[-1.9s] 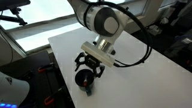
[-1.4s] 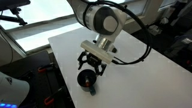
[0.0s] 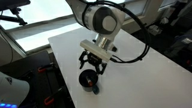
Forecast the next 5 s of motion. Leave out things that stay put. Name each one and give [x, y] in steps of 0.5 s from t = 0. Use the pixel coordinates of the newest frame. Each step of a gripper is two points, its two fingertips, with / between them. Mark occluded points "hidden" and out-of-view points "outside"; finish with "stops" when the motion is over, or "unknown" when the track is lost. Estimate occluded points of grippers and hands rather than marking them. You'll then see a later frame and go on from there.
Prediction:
gripper: [94, 77]/[82, 69] [94, 77]/[82, 69] [98, 74]/[85, 65] [98, 69]/[85, 61] [97, 72]/[84, 64] [98, 80]/[86, 70] [98, 82]/[85, 72] [97, 84]/[87, 76] [95, 84]/[91, 80] [97, 85]/[90, 79] [101, 84]/[89, 73]

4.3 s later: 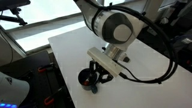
gripper: [95, 84]/[91, 80] [100, 85]/[89, 75] [101, 84]/[88, 73] [100, 81]/[88, 71] [103, 76]/[91, 67] [104, 74]/[91, 64] [104, 74]/[91, 65] [99, 77]/[86, 68] [91, 79]/[79, 70] [91, 80]/[79, 71] [92, 80]/[80, 72]

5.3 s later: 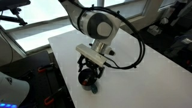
marker with orange cap: [87, 79] [88, 80] [88, 80] [90, 82] [90, 82] [90, 82] [90, 82] [90, 82] [89, 81] [88, 80] [88, 80]
gripper: [92, 80]/[80, 72] [93, 80]/[81, 71] [95, 78]/[84, 69] [93, 77]/[86, 72] [96, 78]/[85, 70] [97, 80]/[86, 71] [95, 81]/[85, 74] [94, 82]/[85, 74] [89, 81]/[86, 78] stops

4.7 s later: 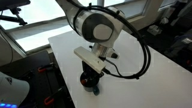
dark teal mug: [90, 82] [91, 80] [97, 76] stops
marker with orange cap: [87, 80] [88, 79] [95, 74] [99, 70] [103, 66] [110, 65] [120, 66] [126, 70] [127, 74] [123, 78] [121, 79]
gripper: [89, 81]/[86, 79] [90, 81]/[87, 79] [97, 75]/[95, 73] [102, 70]/[99, 68] [106, 67]/[103, 65] [112, 67]/[109, 65] [122, 70]/[119, 69] [128, 74]/[125, 73] [127, 78]/[124, 76] [123, 79]/[121, 78] [124, 80]/[117, 77]

